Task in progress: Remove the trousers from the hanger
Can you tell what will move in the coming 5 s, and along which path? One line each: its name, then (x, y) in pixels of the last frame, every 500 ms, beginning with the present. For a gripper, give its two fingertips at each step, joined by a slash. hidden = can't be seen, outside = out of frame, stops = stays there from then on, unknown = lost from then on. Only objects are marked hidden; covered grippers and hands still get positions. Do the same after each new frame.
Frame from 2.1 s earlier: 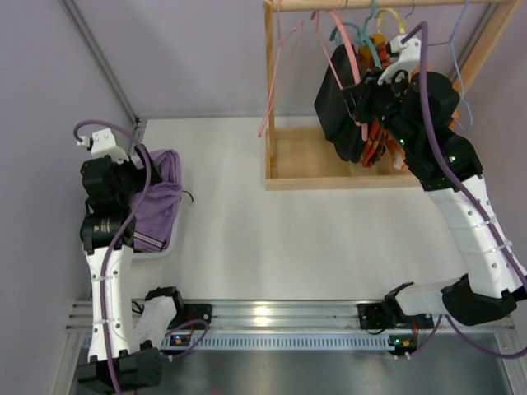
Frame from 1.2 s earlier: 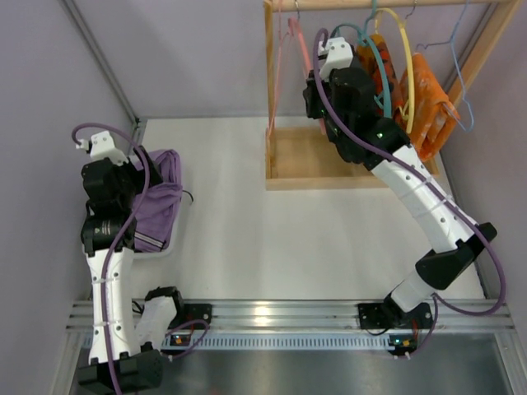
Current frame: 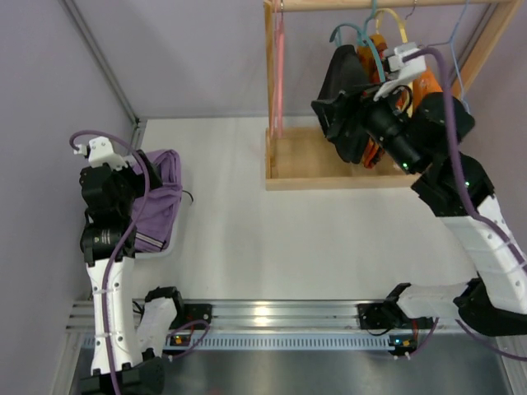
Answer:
black trousers: (344, 105) (343, 100) (343, 101) (334, 103) (327, 109) (343, 119) (328, 115) (328, 106) stops
teal plastic hanger: (365, 60) (365, 59) (363, 60) (356, 60) (349, 62) (354, 66) (345, 65) (333, 64) (326, 63) stops
pink plastic hanger: (280, 66) (279, 67) (277, 68) (277, 68) (281, 69) (289, 72) stops
robot's right gripper: (314, 102)/(348, 91) (361, 85)/(397, 81) (355, 92)/(377, 92) (356, 89)/(359, 89) (361, 81)/(363, 81) (375, 69)/(377, 69) (363, 79)/(365, 79) (339, 88)/(345, 89) (334, 76)/(339, 85) (323, 63)/(329, 75) (302, 58)/(305, 65)

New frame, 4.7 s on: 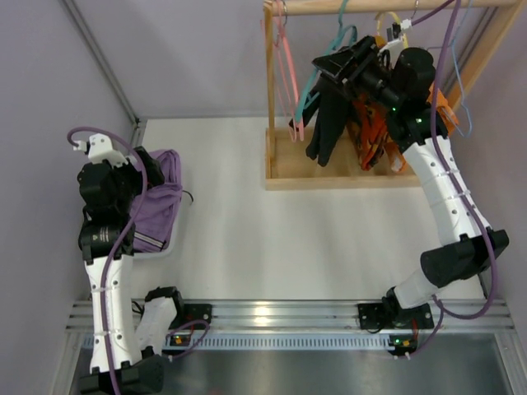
black trousers: (328, 105) (329, 105) (330, 104) (332, 112) (339, 129) (340, 146) (344, 158) (344, 163) (348, 160) (356, 152) (346, 154)
teal plastic hanger: (328, 61) (329, 62) (331, 63) (344, 78) (356, 105) (360, 129) (367, 142) (369, 143) (374, 138) (382, 131) (375, 138)
robot's left gripper: (124, 172)/(157, 163) (125, 173)/(157, 163) (125, 173)/(157, 163) (124, 172)/(157, 163) (145, 166)/(179, 177) (200, 152)/(222, 179) (290, 179)/(304, 208) (332, 170)/(353, 195) (329, 162)/(350, 180) (338, 151)/(360, 170) (341, 149)/(341, 149)
robot's right gripper: (314, 61)/(320, 73) (302, 61)/(303, 62) (307, 55)/(307, 56) (313, 68)/(313, 68) (332, 111)/(332, 111) (339, 145)/(339, 145) (344, 151)/(344, 151) (347, 148)/(347, 148) (353, 141)/(353, 141) (357, 137)/(357, 137) (356, 143)/(355, 143)

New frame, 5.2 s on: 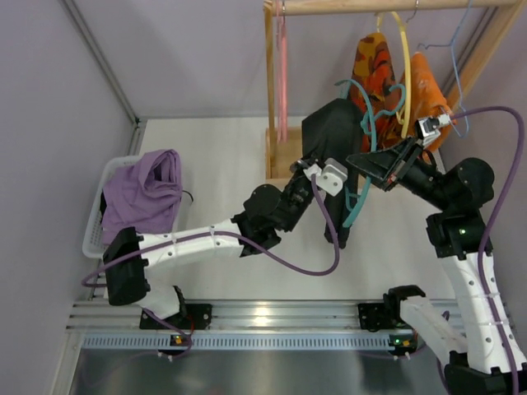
black trousers: (333, 158) (333, 119) (311, 93) (274, 102) (198, 134) (94, 184) (74, 220) (108, 208) (137, 205) (151, 213) (152, 214)
teal plastic hanger: (366, 146) (366, 164) (364, 183) (363, 190) (363, 189) (364, 189) (365, 187) (366, 188) (366, 185) (368, 166) (359, 132)
purple garment: (143, 200) (143, 200) (143, 200) (143, 200) (143, 200) (143, 200) (143, 200) (143, 200) (144, 201) (153, 205) (156, 207)
robot's left gripper: (328, 139)/(328, 139) (321, 113)/(321, 114) (301, 37)/(302, 37) (265, 28)/(266, 29) (163, 54)/(164, 54) (31, 138)/(32, 138) (12, 195)/(13, 194) (60, 151)/(60, 150) (119, 167)/(120, 167) (134, 194)/(157, 197) (132, 180)/(166, 185)
robot's right gripper: (348, 157)/(348, 157) (352, 167)/(352, 167) (348, 192)/(348, 193) (348, 197)/(349, 197) (349, 197)/(349, 197) (349, 197)/(349, 198) (350, 195)/(350, 196) (350, 200)/(350, 200) (350, 200)/(350, 200) (353, 186)/(353, 186) (335, 156)/(335, 156)

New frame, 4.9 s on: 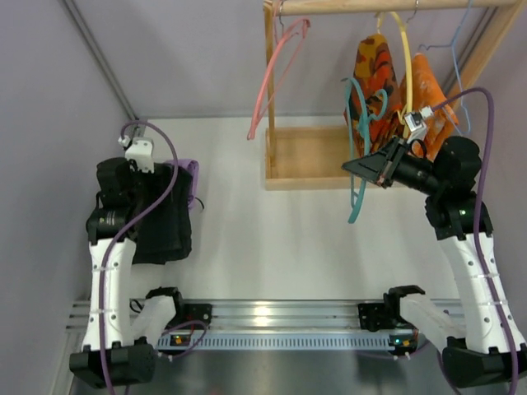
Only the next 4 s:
teal plastic hanger: (361, 144) (350, 86) (336, 62) (329, 56) (314, 59) (307, 59) (306, 62) (311, 63) (311, 63)
pink plastic hanger: (278, 72) (278, 72) (278, 72) (278, 72) (278, 72) (278, 72) (284, 72) (290, 71) (292, 71)
robot's left gripper: (135, 182)/(168, 186) (134, 177)/(169, 182) (135, 174)/(170, 177) (136, 179)/(171, 182) (138, 182)/(172, 184) (138, 182)/(172, 184) (144, 180)/(176, 182) (172, 158)/(203, 167) (215, 152)/(242, 167)
robot's right gripper: (343, 166)/(343, 166) (328, 108)/(328, 108) (315, 76)/(315, 76) (311, 67)/(311, 67) (295, 74)/(295, 75) (285, 73)/(288, 75) (296, 82)/(312, 89) (328, 109)/(349, 112) (350, 183)/(376, 172)

